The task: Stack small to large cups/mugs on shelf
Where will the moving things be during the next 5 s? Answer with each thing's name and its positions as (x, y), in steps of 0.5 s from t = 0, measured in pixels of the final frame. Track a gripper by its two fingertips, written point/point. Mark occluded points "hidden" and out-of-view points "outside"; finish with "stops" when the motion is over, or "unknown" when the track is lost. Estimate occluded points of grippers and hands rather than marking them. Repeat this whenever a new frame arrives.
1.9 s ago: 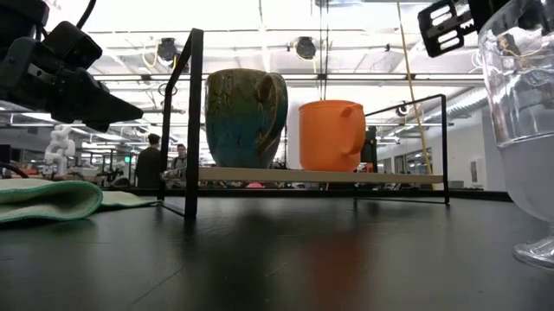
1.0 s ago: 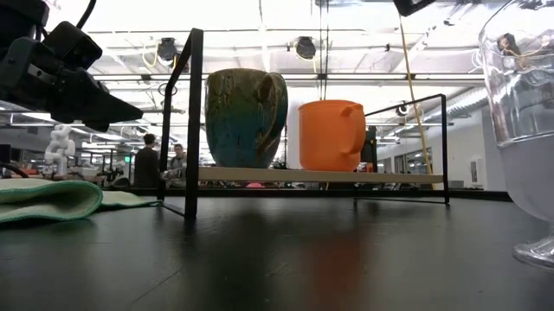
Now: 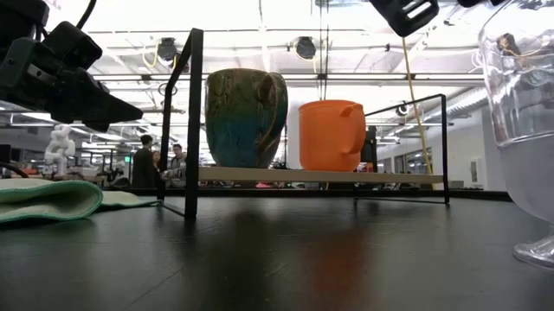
clear glass footed mug: (532, 130) (532, 130) (532, 130) (532, 130) (530, 130) (527, 130) (521, 126) (518, 107) (511, 74) (509, 55) (512, 49)
right gripper: (412, 19)/(472, 2) (417, 21)/(476, 5) (455, 27)/(519, 1) (470, 69)/(548, 29) (462, 101)/(547, 61) (455, 113)/(538, 85) (460, 132)/(494, 119) (460, 130)/(480, 121) (450, 81)/(467, 73) (450, 55)/(466, 46) (460, 54)/(474, 46)

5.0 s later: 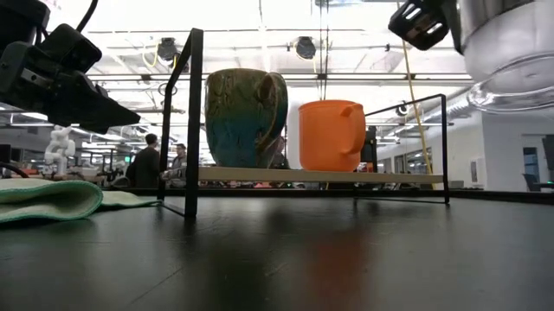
clear glass footed mug: (512, 49) (511, 47) (488, 27) (459, 6) (467, 12) (470, 26) (467, 55) (462, 83) (453, 96) (447, 106) (434, 111)
right gripper: (460, 54)/(474, 46) (459, 52)/(473, 44) (456, 49)/(471, 41) outside outside (440, 35)/(450, 28) (440, 63)/(450, 58) (437, 87)/(446, 83) (424, 100)/(432, 96) (415, 110)/(422, 106) (404, 114)/(411, 111)

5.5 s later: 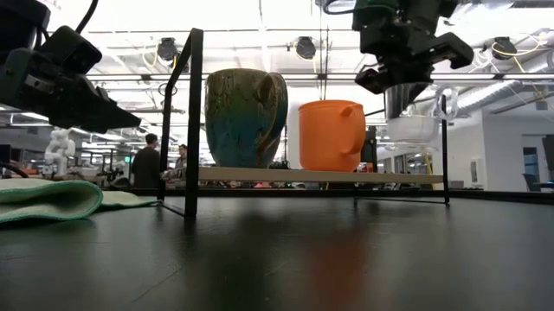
clear glass footed mug: (416, 117) (397, 127) (385, 132) (383, 130) (381, 130) (383, 135) (382, 137) (383, 141) (384, 144) stops
right gripper: (390, 120)/(396, 117) (373, 129)/(378, 127) (364, 133)/(368, 131) (363, 131)/(367, 129) (362, 131)/(366, 129) (363, 136)/(367, 135) (363, 139)/(367, 138) (363, 144)/(367, 143) (364, 147)/(368, 147) stops

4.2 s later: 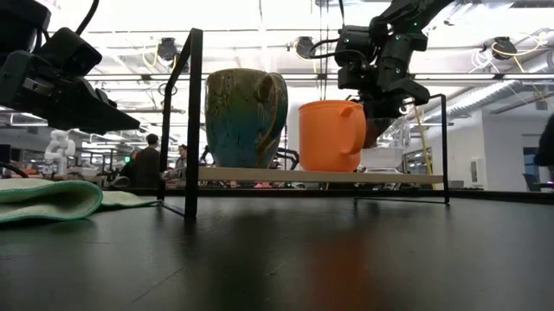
right gripper: (364, 148)/(368, 147) (364, 148)/(368, 147) (364, 149)/(369, 148) (363, 149)/(370, 148) (358, 146)/(371, 145) (354, 141)/(371, 140) (351, 136)/(370, 136) (352, 125)/(370, 125) (356, 91)/(363, 91) (362, 76)/(366, 77) (370, 57)/(377, 62)

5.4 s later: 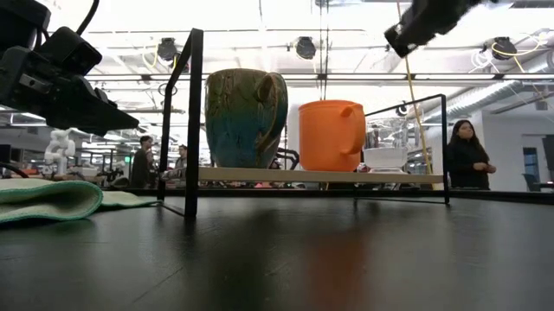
left gripper: (139, 121)/(138, 125) (139, 121)/(137, 126) (139, 122)/(137, 126) (138, 122)/(137, 126) (134, 105)/(132, 110) (130, 89)/(128, 93) (124, 76)/(119, 80) (112, 76)/(89, 78) (102, 75)/(65, 76) (102, 77)/(62, 77) (102, 79)/(60, 79)
right gripper: (387, 38)/(405, 54) (399, 43)/(421, 55) (412, 48)/(436, 55) (424, 54)/(452, 55) (431, 57)/(459, 59) (437, 61)/(467, 63) (443, 64)/(474, 66) (448, 67)/(479, 67) (452, 67)/(485, 67) (454, 62)/(488, 62) (454, 62)/(488, 62)

